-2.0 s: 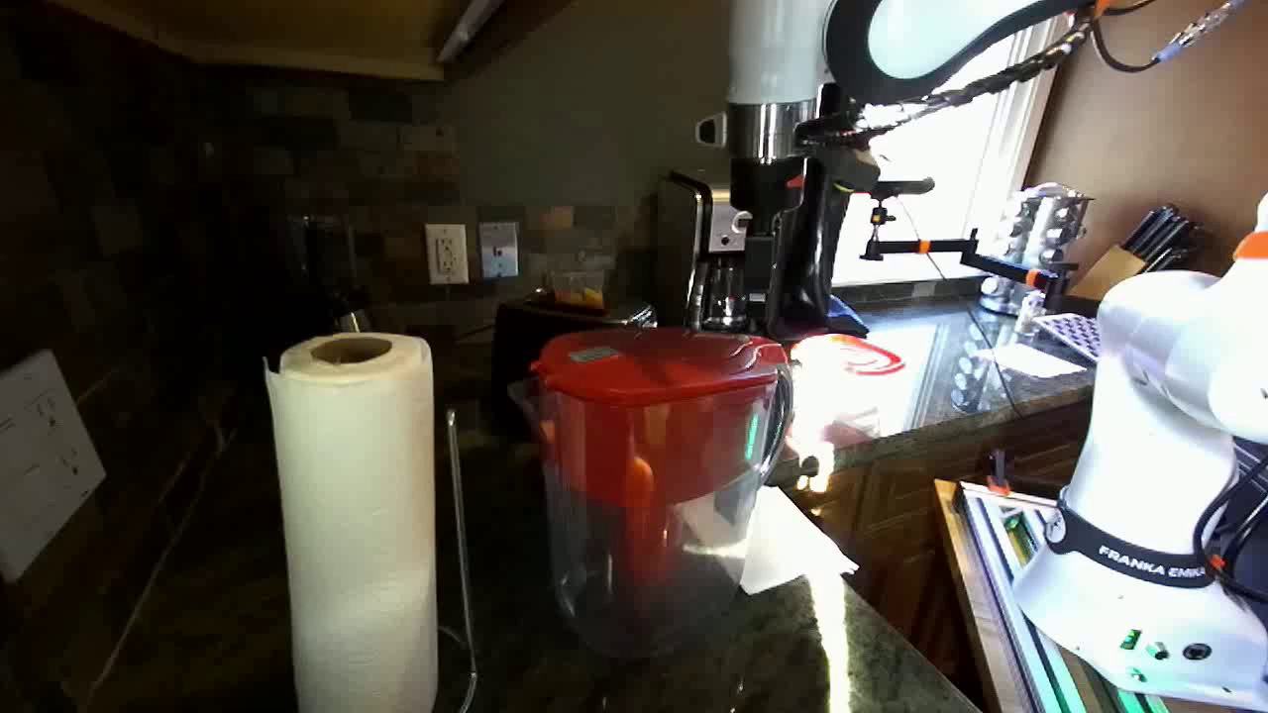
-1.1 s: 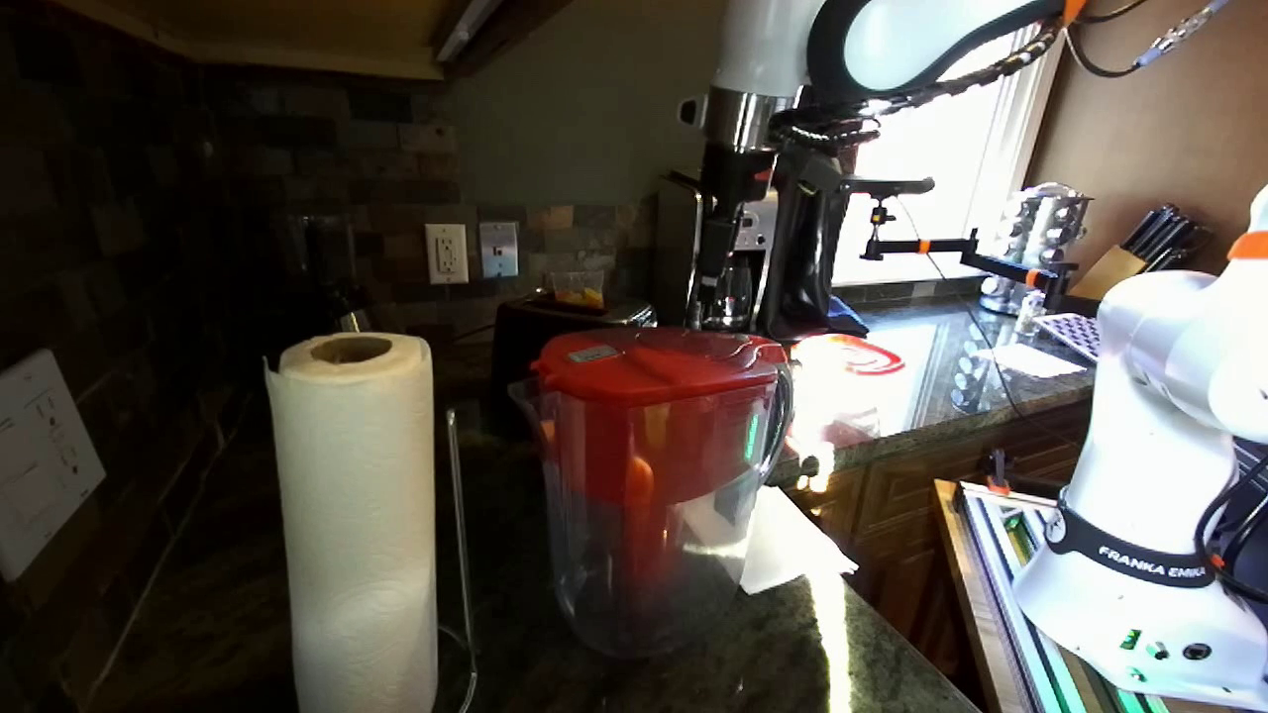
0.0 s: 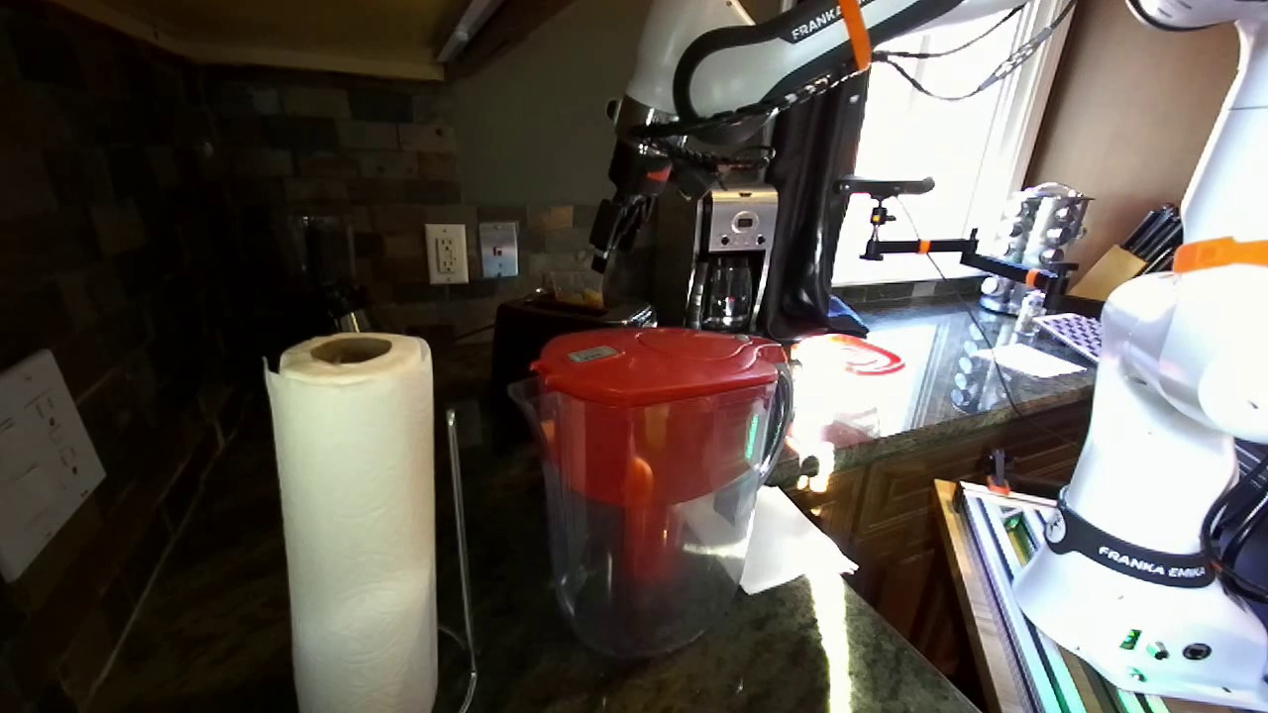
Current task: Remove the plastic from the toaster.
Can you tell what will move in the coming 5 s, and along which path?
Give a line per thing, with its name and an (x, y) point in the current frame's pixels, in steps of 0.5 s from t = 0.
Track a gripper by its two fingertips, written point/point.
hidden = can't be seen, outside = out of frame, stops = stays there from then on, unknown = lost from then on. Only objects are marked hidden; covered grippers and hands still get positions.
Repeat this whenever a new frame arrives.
clear plastic bag of colorful candy: (577, 313) (577, 313) (577, 313) (577, 313) (577, 313) (578, 289) (579, 265) (584, 246) (604, 250) (642, 259) (684, 265)
gripper: (624, 250)/(599, 268) (610, 256)/(583, 274) (608, 262)/(580, 279) (591, 274)/(576, 283) (580, 282)/(579, 283) (575, 273)/(574, 273) (573, 230)/(572, 230) (586, 206)/(586, 206) (599, 206)/(598, 207) (641, 222)/(640, 223) (684, 226)/(684, 227)

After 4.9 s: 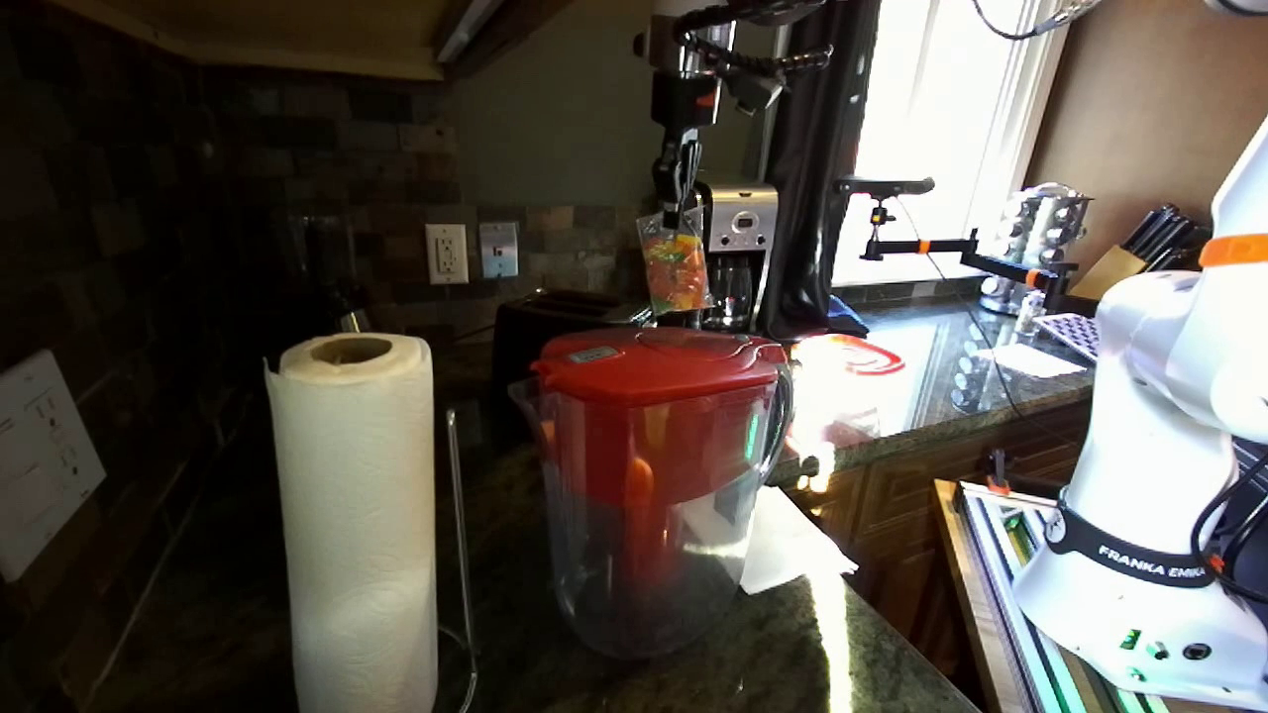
clear plastic bag of colorful candy: (674, 263) (714, 269) (719, 286) (719, 305) (713, 321) hidden hidden hidden hidden hidden hidden
gripper: (673, 225)/(672, 226) (712, 231)/(712, 231) (725, 242)/(725, 242) (718, 266)/(718, 266) (715, 292)/(715, 292) (718, 317)/(718, 317) (721, 328)/(719, 329) (729, 324)/(709, 330) (732, 308)/(695, 318) (730, 292)/(694, 302) (755, 247)/(721, 260)

